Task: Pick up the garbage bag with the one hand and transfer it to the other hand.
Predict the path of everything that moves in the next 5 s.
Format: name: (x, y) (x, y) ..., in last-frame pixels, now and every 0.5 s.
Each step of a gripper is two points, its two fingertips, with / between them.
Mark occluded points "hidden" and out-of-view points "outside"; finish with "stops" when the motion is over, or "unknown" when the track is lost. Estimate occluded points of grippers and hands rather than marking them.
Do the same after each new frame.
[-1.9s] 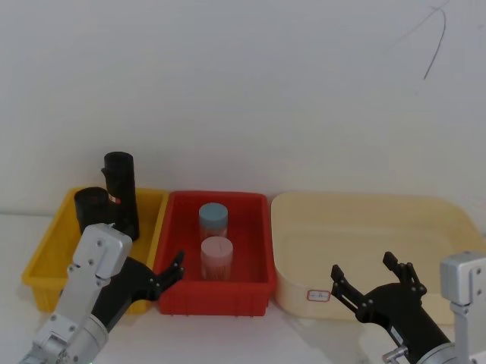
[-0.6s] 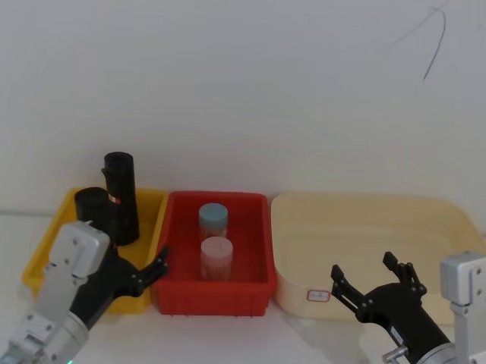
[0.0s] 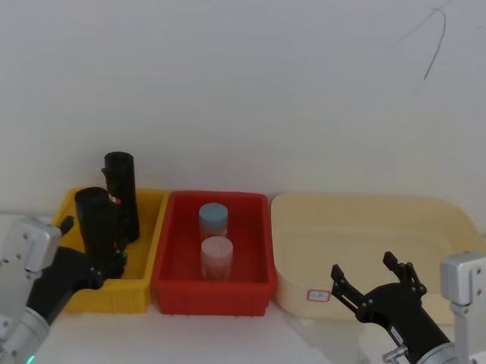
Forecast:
black garbage bag roll: (99, 233) (99, 233) (100, 233) (100, 232) (100, 232) (103, 229) (127, 207) (165, 186) (220, 178) (274, 182) (312, 191)
robot's left gripper: (76, 219)/(127, 241) (61, 213)/(112, 232) (60, 206)/(110, 224) (67, 203)/(115, 218) (88, 196)/(128, 210) (99, 192)/(124, 201) (120, 165)/(145, 176) (167, 143)/(190, 157) (224, 135)/(247, 152) (287, 136)/(308, 156) (332, 144)/(352, 165)

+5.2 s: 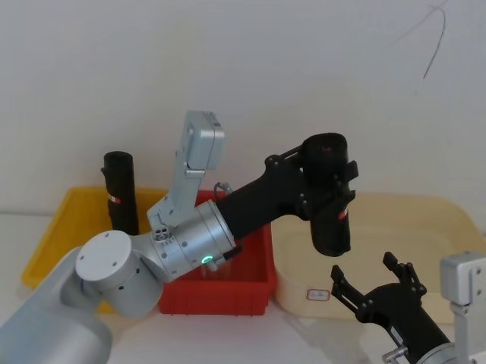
black garbage bag roll: (328, 194) (332, 195) (333, 195) (333, 195) (332, 195) (330, 194) (329, 193) (327, 192) (324, 181) (322, 174) (321, 170)
robot's left gripper: (338, 146)/(357, 166) (341, 146)/(360, 166) (342, 146)/(361, 166) (342, 146)/(362, 166) (342, 146)/(361, 166) (342, 146)/(361, 166) (342, 146)/(361, 166) (342, 145)/(363, 167) (334, 139)/(370, 176) stops
robot's right gripper: (332, 269)/(382, 255) (333, 267)/(383, 253) (326, 259)/(377, 238) (309, 255)/(359, 229) (302, 248)/(351, 220) (297, 235)/(345, 208) (293, 218)/(322, 203) (288, 206)/(311, 195) (287, 195)/(309, 183) (288, 183)/(311, 173) (283, 171)/(306, 161)

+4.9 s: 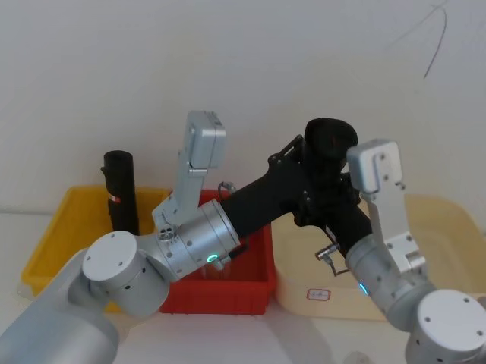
black garbage bag roll: (324, 171) (308, 165) (342, 168) (375, 170) (393, 173) (398, 175) (399, 176) (400, 176) (394, 172) (387, 179) (391, 210)
robot's left gripper: (333, 138)/(369, 175) (307, 131)/(344, 167) (287, 143)/(327, 173) (286, 153)/(326, 180) (285, 157)/(326, 182) stops
robot's right gripper: (285, 173)/(309, 163) (268, 165)/(292, 157) (306, 167)/(330, 161) (348, 171)/(373, 169) (362, 174)/(387, 173) (366, 175)/(391, 175) (367, 176)/(392, 175) (367, 176)/(393, 175) (362, 172)/(386, 170) (362, 176)/(386, 174) (365, 184)/(408, 181)

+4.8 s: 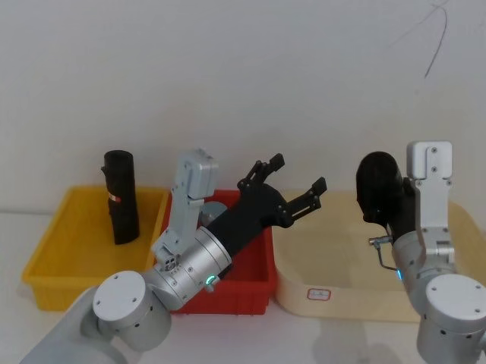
black garbage bag roll: (386, 191) (398, 239) (426, 259) (425, 258) stops
robot's left gripper: (285, 158)/(326, 183) (285, 158)/(326, 183) (285, 158)/(326, 183) (267, 151)/(310, 176) (220, 138)/(267, 162) (160, 127)/(213, 150) (120, 120)/(177, 144) (107, 117)/(165, 142) (103, 116)/(162, 141) stops
robot's right gripper: (367, 182)/(401, 179) (358, 178)/(410, 173) (349, 162)/(402, 155) (322, 156)/(375, 143) (290, 157)/(341, 139) (254, 161)/(303, 138) (218, 171)/(264, 145) (192, 198)/(233, 164) (189, 221)/(225, 186) (191, 241)/(225, 204) (195, 257)/(226, 220)

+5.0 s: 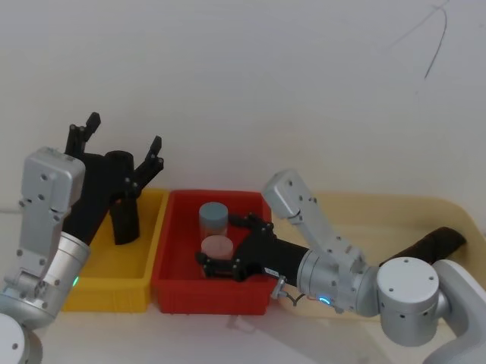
pink-lidded toothpick jar: (216, 259) (216, 259) (216, 259) (216, 259) (216, 259) (217, 258) (216, 249) (216, 229) (235, 196) (287, 193) (345, 248)
robot's right gripper: (195, 257)/(226, 220) (196, 255)/(226, 219) (200, 254)/(228, 218) (204, 260)/(229, 222) (202, 263)/(223, 226) (204, 259)/(218, 233) (203, 256)/(217, 229) (198, 221)/(215, 194) (221, 182)/(239, 156) (276, 181)/(297, 157) (302, 200)/(333, 168)

